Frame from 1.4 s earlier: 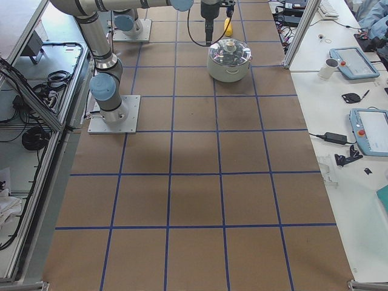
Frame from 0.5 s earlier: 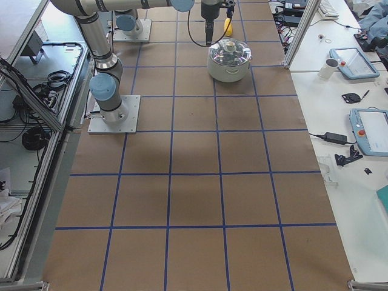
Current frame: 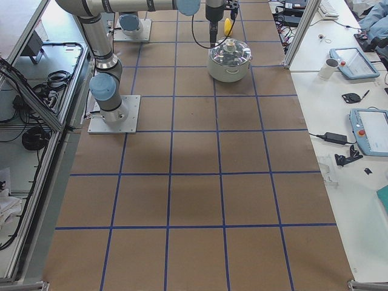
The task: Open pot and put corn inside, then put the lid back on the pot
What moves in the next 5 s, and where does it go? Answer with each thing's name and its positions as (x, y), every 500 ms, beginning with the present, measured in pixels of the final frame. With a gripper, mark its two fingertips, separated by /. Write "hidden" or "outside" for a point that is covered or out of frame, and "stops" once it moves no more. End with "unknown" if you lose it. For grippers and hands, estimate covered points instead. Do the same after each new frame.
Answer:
glass pot lid: (230, 52) (230, 52) (230, 52) (230, 52) (230, 52) (230, 52) (230, 52) (227, 47) (224, 43) (220, 38) (212, 42)
yellow corn cob: (228, 27) (228, 27) (228, 27) (228, 27) hidden hidden hidden hidden hidden (231, 15) (232, 24)
robot's left gripper: outside outside/(221, 5) (234, 10)/(222, 13) (235, 21)/(223, 23) (234, 26)/(222, 27) (233, 29)/(221, 30) (230, 29)/(224, 30) (232, 18)/(226, 19) (232, 10)/(227, 11) (233, 17)/(228, 18) (232, 28)/(227, 30)
robot's right gripper: (214, 36)/(213, 48) (225, 33)/(223, 45) (228, 35)/(227, 46) (231, 39)/(231, 49) (232, 43)/(232, 53) (232, 43)/(232, 53) (231, 45)/(231, 52) (231, 44)/(231, 50) (228, 31)/(228, 37) (222, 30)/(222, 36) (214, 35)/(215, 42)

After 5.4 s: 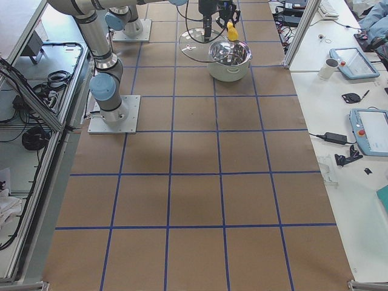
glass pot lid: (205, 45) (207, 46) (209, 47) (210, 47) (210, 47) (217, 44) (227, 39) (229, 40) (229, 44) (229, 48) (229, 49)
yellow corn cob: (232, 32) (232, 40) (233, 47) (233, 52) (232, 57) stops
robot's left gripper: (233, 35)/(228, 37) (232, 40)/(226, 42) (235, 47)/(229, 49) (238, 41)/(225, 47) (238, 22)/(225, 30) outside/(231, 4) outside/(227, 1) outside/(218, 1) outside/(215, 6) outside/(209, 5) outside/(206, 4)
robot's right gripper: (206, 37)/(206, 44) (211, 37)/(211, 44) (211, 38)/(212, 44) (211, 38)/(212, 44) (211, 38)/(212, 44) (217, 38)/(217, 44) (228, 31)/(228, 37) (231, 35)/(230, 41) (230, 40)/(230, 45) (230, 42)/(230, 48) (230, 43)/(230, 49)

